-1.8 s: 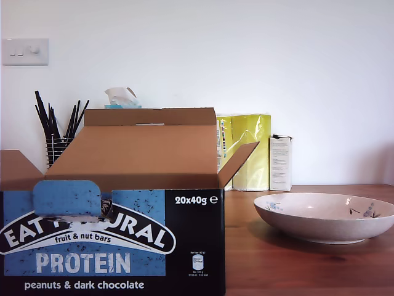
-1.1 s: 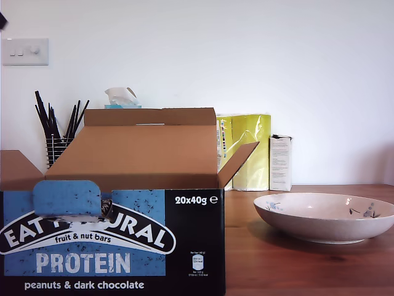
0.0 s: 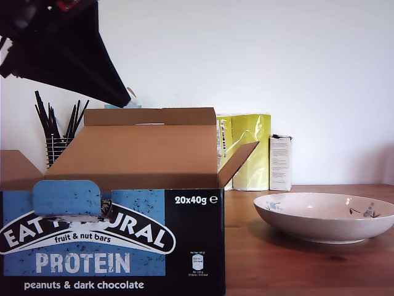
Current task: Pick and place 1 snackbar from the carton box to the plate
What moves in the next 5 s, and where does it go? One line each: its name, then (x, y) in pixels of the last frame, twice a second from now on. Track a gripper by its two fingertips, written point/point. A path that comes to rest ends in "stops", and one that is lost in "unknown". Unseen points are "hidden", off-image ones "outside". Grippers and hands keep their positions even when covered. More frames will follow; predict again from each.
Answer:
blue wrapped snack bar: hidden hidden hidden hidden hidden hidden hidden hidden (172, 148) (235, 103) (297, 75)
black and blue carton box: (113, 208) (113, 208) (113, 208) (113, 208) (113, 208) (113, 208) (116, 208) (121, 207) (125, 207) stops
black robot gripper: (122, 106)/(129, 99) (123, 93)/(148, 76) (122, 115)/(160, 98) (130, 160)/(173, 149) (131, 190)/(176, 181) (127, 212)/(175, 203) (133, 205)/(176, 198) (145, 179)/(178, 174) (168, 149)/(192, 146) (229, 104)/(251, 98) (289, 76)/(310, 68)

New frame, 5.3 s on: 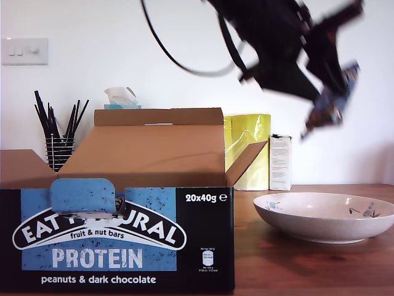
blue wrapped snack bar: (331, 101) (340, 149) (332, 162) (334, 179) (337, 195) (340, 212) stops
black robot gripper: (321, 101)/(342, 93) (334, 148)/(353, 144) (324, 160)/(345, 158) (310, 133)/(326, 130) (296, 105)/(307, 102) (282, 77)/(288, 75) (201, 64)/(207, 60) (91, 62)/(96, 57) (0, 44)/(4, 40) outside outside

